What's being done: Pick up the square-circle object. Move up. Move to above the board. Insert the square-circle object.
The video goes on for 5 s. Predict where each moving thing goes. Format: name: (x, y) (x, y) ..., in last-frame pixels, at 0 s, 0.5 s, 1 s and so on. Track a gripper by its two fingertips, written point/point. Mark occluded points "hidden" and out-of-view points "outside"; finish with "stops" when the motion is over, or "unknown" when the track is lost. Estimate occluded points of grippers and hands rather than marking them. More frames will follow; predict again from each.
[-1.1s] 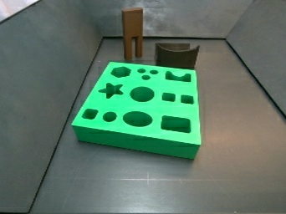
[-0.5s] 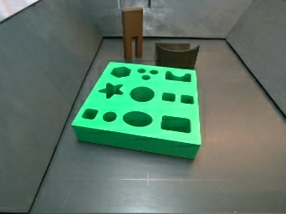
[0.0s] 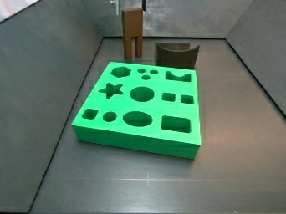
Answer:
brown two-pronged square-circle peg: (133, 32) (133, 32) (131, 33) (132, 33) (131, 30) (130, 17) (125, 4) (122, 1) hidden hidden hidden
gripper: (144, 12)/(120, 15) (144, 22)/(119, 24) (137, 25)/(126, 26) (138, 24)/(127, 26) (138, 24)/(127, 26) (138, 7)/(126, 8) outside outside outside outside outside

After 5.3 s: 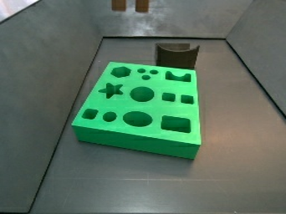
brown two-pronged square-circle peg: (130, 1) (138, 2) (112, 19) (95, 47) (89, 64) (90, 68) (90, 72) (87, 73) (81, 78) (82, 83) (85, 86)
gripper: outside outside outside (110, 40)/(85, 39) (105, 57)/(81, 55) (104, 65)/(81, 62) (105, 66)/(83, 62) (104, 68)/(81, 64) (96, 74)/(74, 71) (96, 83)/(76, 80) (100, 87)/(81, 84)

